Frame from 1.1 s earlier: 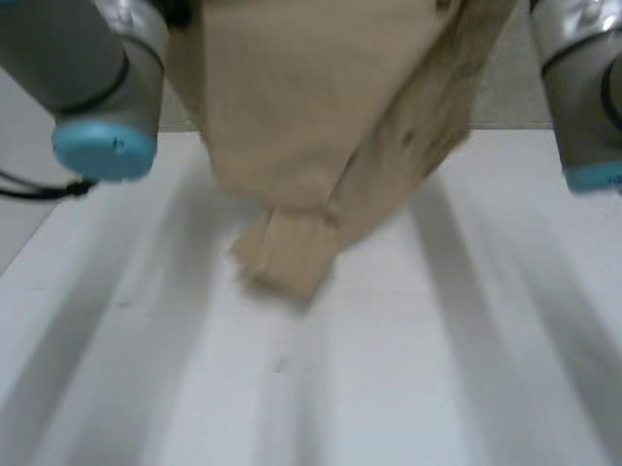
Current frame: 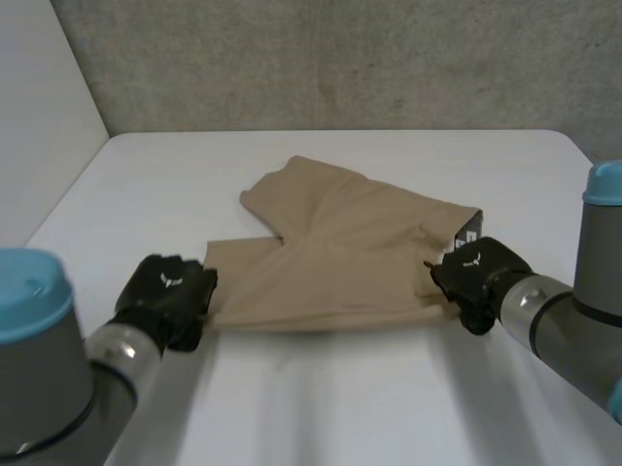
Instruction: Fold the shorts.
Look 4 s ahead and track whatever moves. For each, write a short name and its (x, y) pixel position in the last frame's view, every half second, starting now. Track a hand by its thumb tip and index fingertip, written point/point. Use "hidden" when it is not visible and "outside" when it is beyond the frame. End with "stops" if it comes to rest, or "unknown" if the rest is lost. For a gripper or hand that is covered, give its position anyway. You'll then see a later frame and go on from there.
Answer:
khaki shorts: (340, 258) (345, 277) (358, 259) (361, 257) (360, 260) (360, 263) (360, 263) (365, 262) (390, 271)
left black robot hand: (205, 318)/(212, 284) (228, 302)/(236, 270) (279, 214)/(286, 183) (285, 203)/(292, 158) (273, 221)/(280, 157) (260, 242)/(267, 160) (240, 275)/(252, 189) (228, 292)/(240, 202) (224, 288)/(235, 195)
right black robot hand: (455, 309)/(435, 278) (466, 305)/(448, 274) (466, 245)/(453, 214) (473, 239)/(458, 194) (481, 253)/(463, 189) (488, 270)/(466, 189) (483, 299)/(459, 218) (490, 304)/(476, 257) (481, 267)/(463, 235)

